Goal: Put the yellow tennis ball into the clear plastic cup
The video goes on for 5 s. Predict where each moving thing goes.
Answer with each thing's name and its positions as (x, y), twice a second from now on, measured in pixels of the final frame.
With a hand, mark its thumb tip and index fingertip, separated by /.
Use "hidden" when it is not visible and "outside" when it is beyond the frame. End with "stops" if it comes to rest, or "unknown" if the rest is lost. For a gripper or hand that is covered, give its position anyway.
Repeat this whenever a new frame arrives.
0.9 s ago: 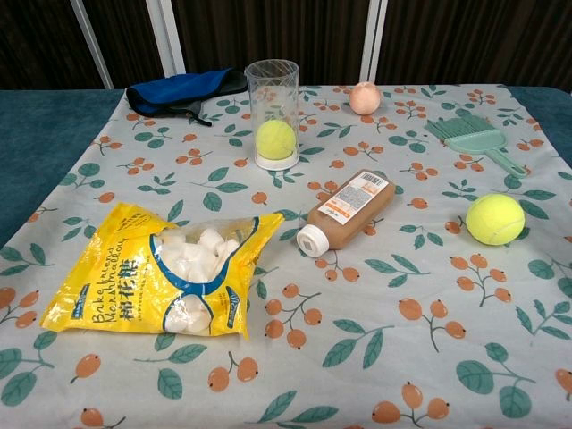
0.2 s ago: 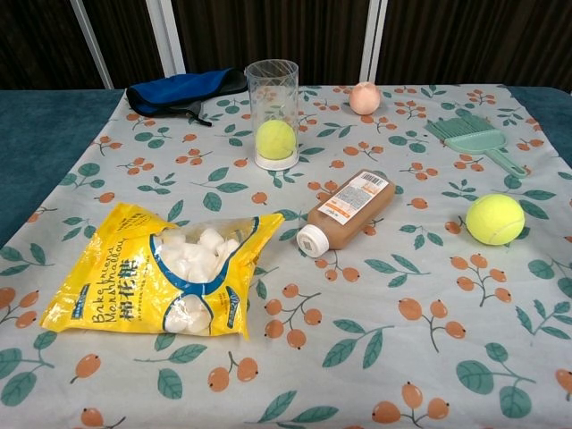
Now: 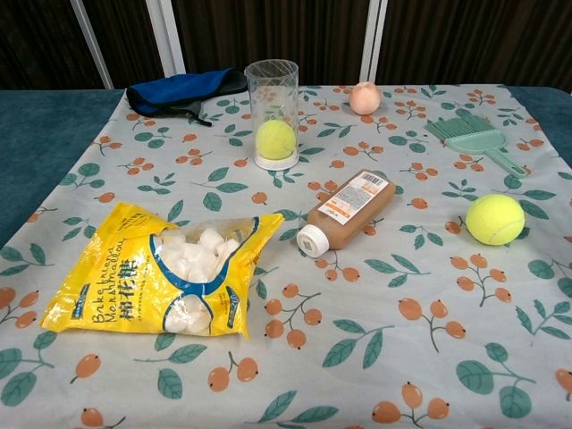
yellow tennis ball: (495, 219) (495, 219) (495, 219) (495, 219) (493, 220) (475, 170) (398, 71) (303, 18) (265, 28) (271, 105) (272, 104)
black five-fingered robot hand: outside outside (530, 259)/(492, 177) (504, 251)/(473, 180) (483, 248)/(465, 206) (461, 196)/(448, 162) (386, 100)/(377, 56) (291, 43)/(285, 5) (251, 53)/(254, 15) (272, 72)/(261, 28) (297, 20)/(288, 0)

